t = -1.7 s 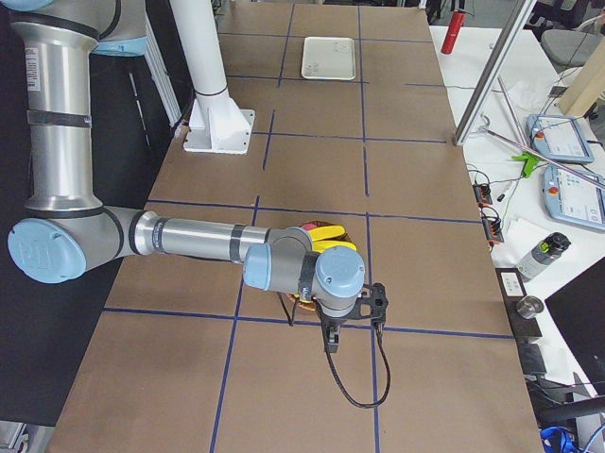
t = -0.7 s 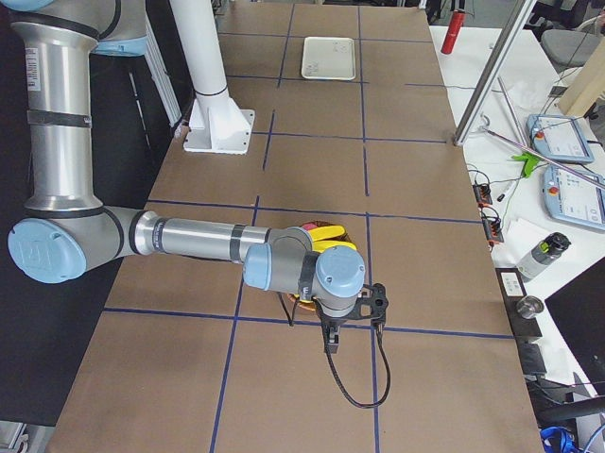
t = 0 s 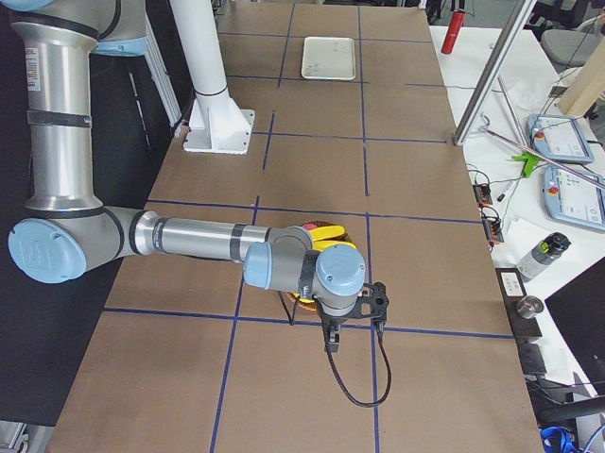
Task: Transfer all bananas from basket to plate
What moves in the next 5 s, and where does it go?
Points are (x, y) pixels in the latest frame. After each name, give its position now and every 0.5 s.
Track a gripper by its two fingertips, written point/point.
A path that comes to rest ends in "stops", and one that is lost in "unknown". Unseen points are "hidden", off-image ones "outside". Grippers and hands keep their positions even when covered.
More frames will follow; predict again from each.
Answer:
robot's right gripper: (332, 305)/(331, 341) (334, 302)/(334, 338) (348, 288)/(352, 323) (355, 276)/(362, 308) (352, 236)/(355, 266) (337, 218)/(338, 247) (325, 210)/(326, 236) (319, 211)/(321, 233) (312, 218)/(315, 240) (309, 221)/(312, 243) (308, 224)/(311, 245)

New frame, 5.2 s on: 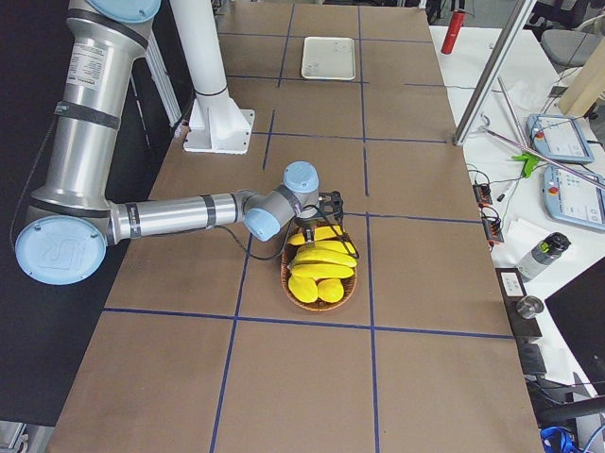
short yellow banana: (317, 234) (316, 231) (324, 208) (333, 182) (338, 148) (338, 115) (325, 100) (322, 95) (320, 92) stops
robot's left gripper: outside outside outside outside (351, 2)/(352, 7) (352, 22)/(358, 21) (338, 50)/(346, 46) (329, 71)/(337, 67) (329, 83)/(338, 80) (324, 90)/(334, 87) (325, 92)/(330, 91)
robot's right gripper: (308, 225)/(310, 245) (308, 228)/(310, 239) (308, 218)/(310, 229) (319, 187)/(321, 198) (332, 143)/(333, 154) (329, 111)/(329, 121) (315, 98)/(316, 108) (311, 90)/(311, 100) stops

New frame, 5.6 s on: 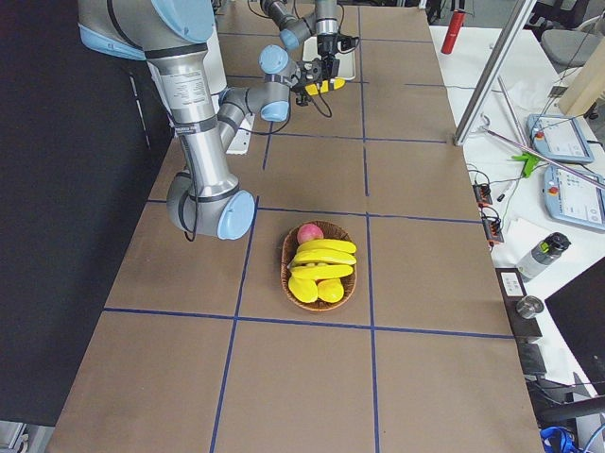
short yellow banana: (321, 87) (331, 71) (340, 55) (342, 46) (337, 45) (332, 43) stops
robot's left gripper: (328, 91)/(332, 90) (341, 89)/(345, 89) (355, 62)/(358, 64) (342, 44)/(344, 47) (336, 44)/(337, 47) (336, 44)/(337, 47) (337, 41)/(339, 47) (340, 37)/(343, 46) (345, 37)/(350, 43) (341, 57)/(349, 63) (336, 69)/(344, 74)
robot's right gripper: (307, 82)/(308, 101) (304, 74)/(306, 98) (300, 82)/(301, 105) (300, 93)/(300, 115) (301, 95)/(301, 118) (302, 95)/(302, 117) (302, 94)/(302, 116) (303, 104)/(303, 126) (303, 141)/(305, 164) (306, 184)/(308, 207) (308, 214)/(308, 237)

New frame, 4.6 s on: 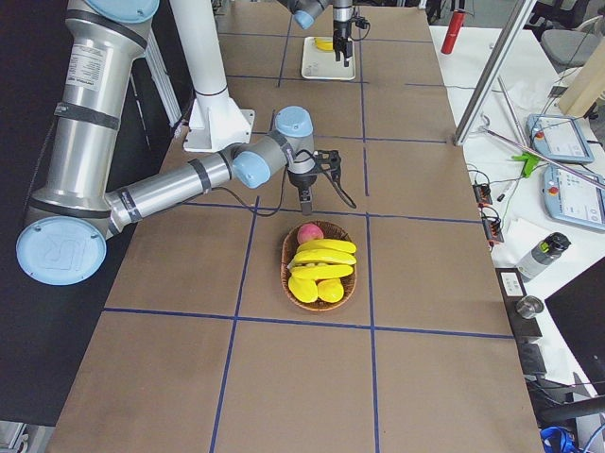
curved yellow banana: (327, 245) (327, 245) (327, 245) (327, 245) (327, 245) (327, 245) (327, 245) (327, 244) (327, 241) (327, 237) (330, 221)
robot's right gripper: (307, 190)/(309, 214) (308, 219)/(309, 243) (308, 238)/(310, 259) (309, 242)/(311, 259) (312, 245)/(313, 261) (312, 246)/(313, 261) (311, 247)/(313, 262) (313, 248)/(314, 262) (317, 248)/(318, 259) (316, 245)/(317, 254) (318, 222)/(320, 232)

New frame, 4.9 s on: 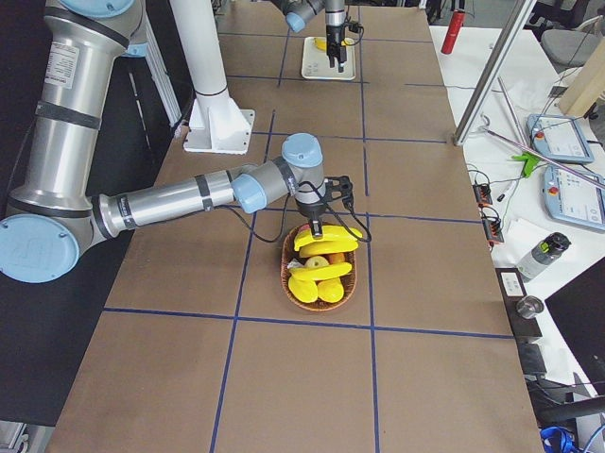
curved yellow banana: (327, 234) (337, 179) (338, 132) (320, 101) (310, 87) (304, 81) (303, 80) (315, 75) (328, 68) (341, 62) (337, 57)
robot's left gripper: (334, 68)/(342, 72) (334, 69)/(342, 73) (334, 68)/(343, 67) (333, 67)/(342, 62) (323, 73)/(332, 67) (311, 83)/(320, 77) (308, 86)/(312, 84) (314, 83)/(318, 81) (339, 81)/(343, 81) (346, 62)/(348, 65) (335, 50)/(337, 55)
robot's right gripper: (317, 229)/(319, 238) (327, 185)/(329, 195) (332, 119)/(332, 128) (311, 90)/(312, 99) (295, 83)/(297, 91) (294, 78)/(295, 86) (293, 77)/(295, 85) (290, 64)/(295, 85) (284, 60)/(289, 84) (294, 80)/(296, 103) (301, 97)/(301, 118)

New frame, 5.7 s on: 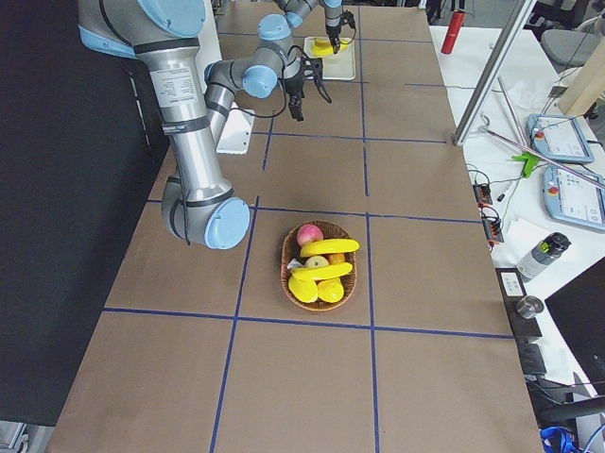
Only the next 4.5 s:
robot's left gripper: (335, 48)/(337, 53) (336, 43)/(340, 54) (335, 46)/(339, 54) (326, 59)/(330, 67) (322, 65)/(326, 72) (319, 69)/(323, 75) stops
robot's right gripper: (302, 99)/(301, 120) (306, 107)/(305, 127) (314, 133)/(316, 154) (314, 178)/(319, 204) (306, 213)/(311, 242) (311, 245)/(315, 276) (310, 255)/(313, 285) (309, 256)/(312, 285) (309, 261)/(312, 290) (310, 266)/(312, 284)

